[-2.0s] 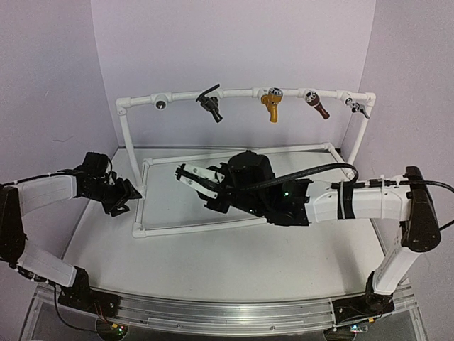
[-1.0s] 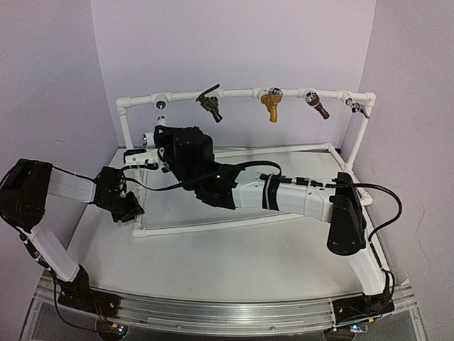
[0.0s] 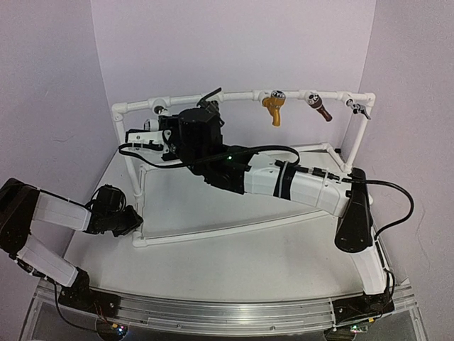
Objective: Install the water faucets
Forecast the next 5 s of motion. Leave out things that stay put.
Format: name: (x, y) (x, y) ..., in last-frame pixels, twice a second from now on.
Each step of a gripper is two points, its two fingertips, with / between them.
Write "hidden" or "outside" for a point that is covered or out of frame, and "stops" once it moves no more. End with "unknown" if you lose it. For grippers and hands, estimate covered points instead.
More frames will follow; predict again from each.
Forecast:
white faucet with chrome cap: (157, 124) (153, 124) (152, 124) (154, 124) (152, 124) (152, 121) (152, 119) (153, 118) (154, 116) (156, 115) (159, 114)
robot's right gripper: (155, 127)/(155, 117) (149, 125)/(148, 116) (151, 125)/(150, 115) (153, 126)/(153, 116) (149, 126)/(150, 116) (149, 123)/(151, 113) (148, 121)/(152, 112) (148, 120)/(152, 111) (148, 117)/(154, 109) stops

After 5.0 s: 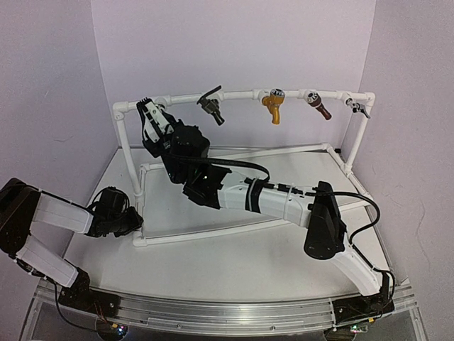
white pipe frame with faucets: (240, 161) (240, 160) (240, 160) (240, 160) (240, 162) (240, 162) (240, 162) (239, 163) (238, 165) (235, 171) (233, 174)
white faucet with chrome cap: (159, 114) (162, 112) (166, 110) hidden (155, 123) (145, 145) (145, 144) hidden hidden (182, 167) (187, 190)
robot's left gripper: (139, 224)/(144, 221) (139, 224)/(144, 221) (138, 224)/(144, 221) (138, 225)/(144, 222) (138, 227)/(144, 224) (138, 227)/(144, 224) (138, 227)/(144, 224) (138, 228)/(143, 226) (137, 232)/(143, 229) (132, 243)/(148, 237) (130, 202)/(144, 191)
robot's right gripper: (149, 116)/(158, 110) (152, 116)/(162, 112) (160, 107)/(170, 105) (157, 110)/(167, 107) (150, 123)/(153, 115) (142, 139)/(139, 133) (142, 139)/(139, 133) (194, 122)/(200, 112) (184, 151)/(190, 142) (175, 171)/(182, 163) (180, 192)/(188, 187)

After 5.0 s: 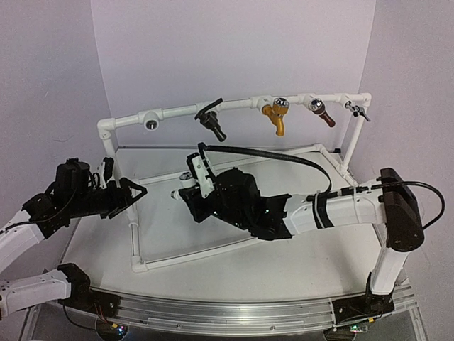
white pipe frame with faucets: (233, 174) (233, 174) (232, 173) (225, 171) (223, 169) (223, 169) (224, 173) (228, 175) (232, 177) stops
white faucet with chrome cap: (187, 190) (209, 193) (217, 193) (218, 199) (212, 202) (210, 202) (206, 199) (186, 183) (164, 164) (150, 153) (144, 148)
robot's left gripper: (130, 202)/(144, 191) (136, 184)/(151, 172) (135, 205)/(155, 196) (95, 199)/(118, 191) (89, 172)/(113, 166) (99, 161)/(117, 160) (106, 162)/(112, 161) (116, 170)/(122, 170) stops
robot's right gripper: (180, 192)/(188, 187) (207, 199)/(215, 195) (209, 194)/(218, 189) (211, 202)/(219, 197) (204, 204)/(212, 198) (202, 205)/(209, 198) (200, 203)/(206, 195) (176, 184)/(181, 173) (157, 168)/(158, 158) (144, 150)/(143, 141) (141, 145)/(140, 137)

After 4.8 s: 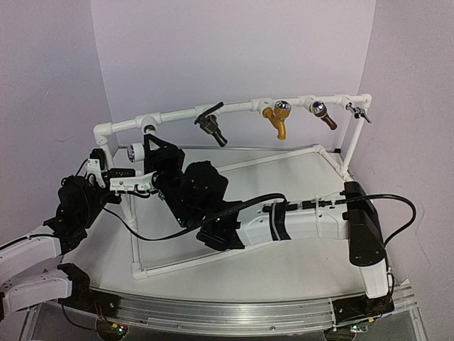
white faucet with chrome cap: (145, 148) (143, 147) (144, 146) (143, 142) (142, 140) (142, 139) (143, 139) (145, 137) (146, 135) (149, 133) hidden
robot's right gripper: (142, 146)/(142, 137) (139, 143)/(139, 135) (141, 143)/(141, 135) (141, 141)/(141, 132) (140, 138)/(141, 128) (139, 137)/(142, 128) (141, 139)/(146, 130) (141, 137)/(146, 128) (140, 136)/(148, 127) (142, 134)/(152, 127) (144, 133)/(155, 129)

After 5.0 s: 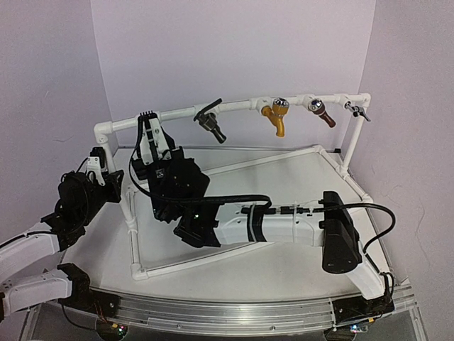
white pipe frame with faucets: (231, 177) (231, 176) (231, 176) (231, 176) (231, 175) (232, 176) (233, 176) (233, 176) (233, 176) (232, 181) (233, 186)
white faucet with chrome cap: hidden (156, 133) (160, 133) (161, 135) (162, 136) (161, 137) (161, 138) (161, 141) (161, 158) (169, 185) (173, 211)
robot's left gripper: (117, 173)/(123, 173) (117, 173)/(123, 173) (118, 172)/(124, 172) (118, 172)/(124, 172) (118, 171)/(124, 171) (117, 171)/(123, 171) (118, 172)/(124, 172) (118, 172)/(124, 172) (118, 173)/(125, 173) (117, 176)/(134, 171) (116, 194)/(131, 184)
robot's right gripper: (144, 132)/(156, 129) (147, 131)/(159, 132) (149, 131)/(159, 136) (152, 131)/(158, 138) (152, 130)/(155, 139) (149, 128)/(154, 137) (140, 128)/(151, 139) (145, 129)/(153, 137) (138, 135)/(153, 135) (170, 208)/(177, 195) (156, 223)/(159, 209)

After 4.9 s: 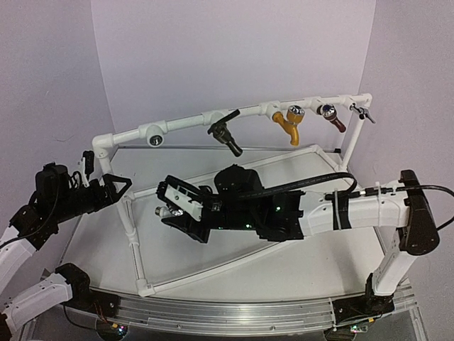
white pipe frame with faucets: (233, 187) (233, 181) (233, 175) (233, 172) stops
white faucet with chrome cap: (173, 212) (174, 206) (175, 201) (177, 203) (172, 203) (167, 204) (166, 205) stops
robot's left gripper: (117, 194)/(132, 185) (111, 190)/(128, 183) (114, 178)/(137, 171) (110, 178)/(132, 169) (133, 191)/(143, 187) (151, 205)/(152, 205) (152, 204)/(155, 202) (154, 202)/(156, 200) (152, 199)/(153, 197) (155, 204)/(157, 200) (157, 204)/(158, 201)
robot's right gripper: (162, 223)/(165, 209) (147, 217)/(152, 204) (163, 205)/(169, 194) (165, 207)/(171, 196) (163, 216)/(166, 204) (153, 212)/(156, 200) (155, 216)/(158, 204) (150, 215)/(153, 202) (154, 208)/(158, 196) (155, 209)/(159, 197) (153, 214)/(157, 202)

